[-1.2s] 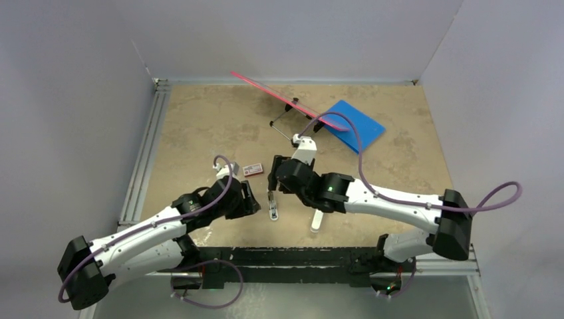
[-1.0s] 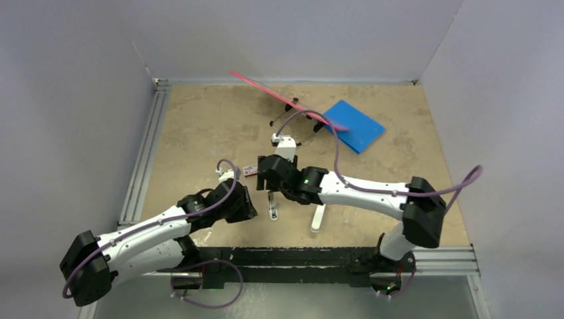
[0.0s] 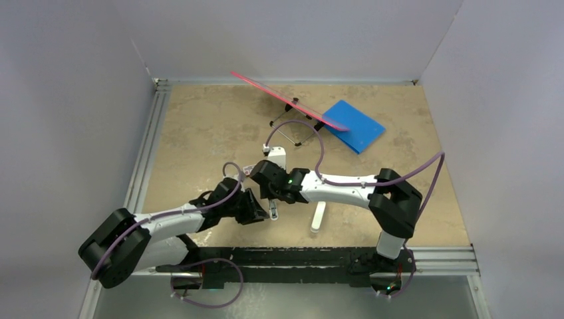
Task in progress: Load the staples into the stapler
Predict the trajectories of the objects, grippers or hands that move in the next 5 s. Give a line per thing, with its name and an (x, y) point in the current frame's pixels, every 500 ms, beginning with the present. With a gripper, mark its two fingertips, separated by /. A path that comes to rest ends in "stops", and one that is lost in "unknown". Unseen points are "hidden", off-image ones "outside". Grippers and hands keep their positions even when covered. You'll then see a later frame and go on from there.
robot's left gripper: (263, 217)/(268, 215) (268, 215)/(270, 214) (270, 215)/(272, 214) (272, 214)/(273, 213) (272, 213)/(274, 213) (273, 213)/(274, 212) (274, 211)/(276, 210) (274, 210)/(276, 210) (274, 210)/(276, 210) (270, 207)/(272, 206) (256, 194)/(265, 193)
robot's right gripper: (264, 189)/(274, 188) (265, 191)/(272, 190) (267, 191)/(273, 191) (271, 193)/(276, 192) (275, 201)/(280, 200) (277, 208)/(282, 208) (273, 209)/(284, 209) (279, 210)/(285, 210) (281, 215)/(283, 215) (282, 204)/(285, 205) (291, 182)/(302, 184)

